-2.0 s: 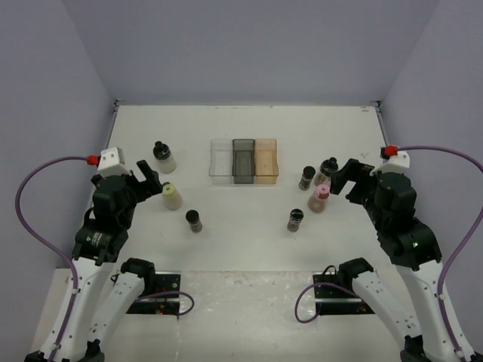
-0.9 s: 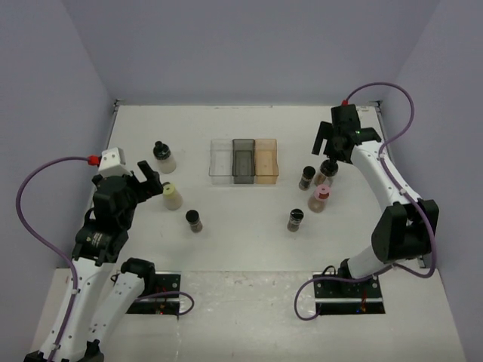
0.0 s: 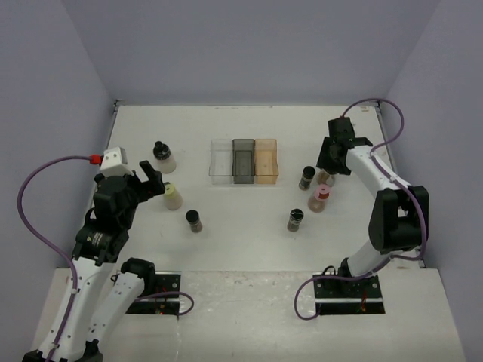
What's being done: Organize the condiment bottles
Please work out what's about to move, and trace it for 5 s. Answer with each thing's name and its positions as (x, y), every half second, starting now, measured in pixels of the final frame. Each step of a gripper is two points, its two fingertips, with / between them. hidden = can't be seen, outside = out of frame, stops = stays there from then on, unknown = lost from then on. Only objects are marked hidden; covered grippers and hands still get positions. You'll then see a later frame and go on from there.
black-capped bottle of brown spice: (327, 172) (293, 126) (273, 140) (264, 150) (265, 149) (265, 149) (265, 149) (265, 149) (265, 149) (265, 149) hidden
black-capped bottle of white powder: (164, 157) (164, 157) (164, 157) (164, 157) (164, 157) (164, 157) (164, 157) (163, 157) (182, 156) (237, 154) (262, 157)
robot's left gripper: (131, 180)/(160, 173) (132, 180)/(160, 173) (132, 180)/(160, 173) (132, 180)/(160, 173) (132, 180)/(161, 173) (132, 175)/(160, 165) (150, 153)/(174, 143) (153, 158)/(170, 151) (159, 155)/(173, 150) (227, 137)/(244, 139) (254, 154)/(269, 157)
robot's right gripper: (324, 168)/(340, 172) (288, 125)/(306, 124) (261, 142)/(277, 138) (260, 151)/(275, 146) (259, 150)/(273, 146) (256, 149)/(280, 142) (270, 161)/(296, 156) (274, 189)/(298, 183) (274, 188)/(298, 181) (306, 175)/(335, 177) (320, 176)/(349, 181)

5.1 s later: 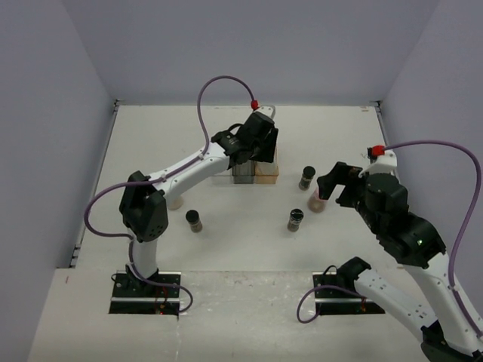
small shaker with glossy black lid: (295, 220) (295, 220) (295, 220) (295, 220) (295, 220) (295, 220) (284, 206) (253, 166) (244, 144) stops
robot's left gripper: (257, 152)/(272, 155) (257, 154)/(272, 157) (256, 155)/(275, 159) (233, 138)/(261, 141) (156, 159)/(187, 155) (147, 180)/(178, 176) (148, 184)/(179, 181) (147, 186)/(177, 183) (151, 186)/(181, 183) (154, 185)/(184, 184) (156, 185)/(186, 184)
robot's right gripper: (319, 178)/(349, 182) (315, 183)/(344, 187) (306, 187)/(335, 189) (300, 190)/(327, 191) (290, 208)/(313, 207) (288, 220)/(306, 218) (288, 216)/(299, 214) (251, 169)/(263, 166) (241, 147)/(252, 143) (242, 149)/(252, 145) (237, 147)/(251, 141)

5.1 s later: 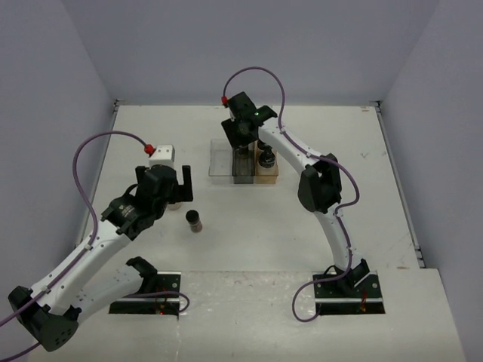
small black-lidded shaker of brown spice: (194, 221) (194, 221) (194, 221) (215, 195) (236, 168) (239, 155) (240, 155) (241, 159) stops
robot's left gripper: (159, 185)/(188, 185) (176, 190)/(204, 194) (184, 209)/(210, 212) (189, 215)/(201, 216) (225, 163)/(237, 165) (237, 145)/(248, 147) (236, 143)/(247, 144) (236, 154)/(246, 155) (233, 156)/(250, 159) (223, 141)/(250, 142) (175, 152)/(205, 150)
robot's right gripper: (237, 147)/(251, 140) (238, 140)/(255, 132) (260, 153)/(287, 141) (268, 166)/(295, 155) (283, 172)/(312, 164) (297, 187)/(327, 180) (296, 188)/(325, 181) (294, 190)/(323, 183) (291, 190)/(319, 185) (299, 170)/(325, 170) (299, 170)/(316, 170)

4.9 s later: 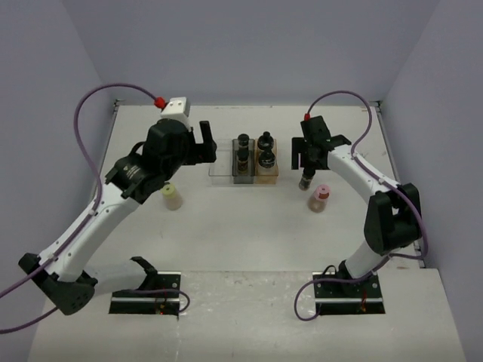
small black-lidded shaker of grey spice: (306, 178) (307, 176) (290, 157) (254, 158) (243, 161) (243, 164) (243, 168) stops
yellow-capped bottle: (171, 196) (171, 196) (171, 196) (171, 196) (171, 196) (171, 196) (171, 196) (171, 196) (171, 196) (174, 193) (186, 176)
robot's left gripper: (185, 146)/(215, 145) (157, 170)/(188, 168) (151, 185)/(182, 183) (150, 187)/(179, 184) (151, 187)/(180, 185) (153, 186)/(182, 184) (153, 186)/(183, 184) (153, 187)/(183, 184) (152, 192)/(179, 184) (163, 190)/(174, 186) (173, 153)/(186, 150)
robot's right gripper: (297, 167)/(318, 167) (303, 170)/(315, 171) (285, 151)/(298, 149) (246, 153)/(258, 149) (237, 154)/(248, 150) (237, 162)/(247, 157) (238, 167)/(248, 163) (234, 168)/(252, 160) (233, 158)/(257, 147) (251, 176)/(276, 166) (274, 183)/(302, 176)

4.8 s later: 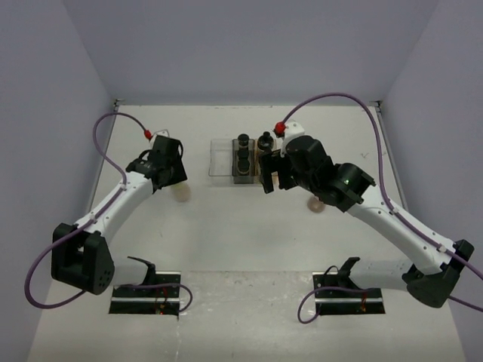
yellow-capped bottle: (178, 188) (204, 151) (219, 146) (222, 152) (223, 153) (223, 153) (223, 153) (223, 153) hidden hidden hidden
pink-capped bottle: (318, 198) (318, 198) (318, 198) (318, 198) (317, 198) (321, 194) (301, 182) (255, 171) (224, 161) (220, 157) (221, 166)
robot's left gripper: (169, 180)/(181, 176) (196, 120)/(209, 118) (212, 137)/(224, 137) (215, 146)/(227, 145) (208, 151)/(232, 149) (196, 132)/(223, 129) (156, 154)/(187, 149) (131, 177)/(161, 169) (120, 182)/(151, 171) (127, 182)/(157, 172) (128, 181)/(158, 171)
robot's right gripper: (261, 178)/(288, 168) (307, 183)/(336, 184) (313, 192)/(342, 197) (307, 193)/(334, 198) (309, 189)/(331, 193) (318, 187)/(331, 189) (298, 174)/(312, 174) (245, 163)/(259, 160) (217, 154)/(229, 149) (212, 152)/(224, 146) (216, 166)/(227, 161)

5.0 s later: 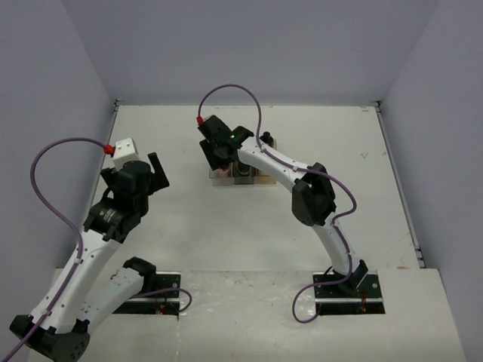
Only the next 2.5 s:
robot's left gripper: (128, 181)/(158, 171) (129, 181)/(159, 171) (123, 179)/(152, 168) stops
robot's right gripper: (216, 166)/(227, 160) (210, 164)/(230, 155) (262, 153)/(293, 146) (324, 173)/(354, 180) (331, 173)/(360, 182) (333, 177)/(362, 186)

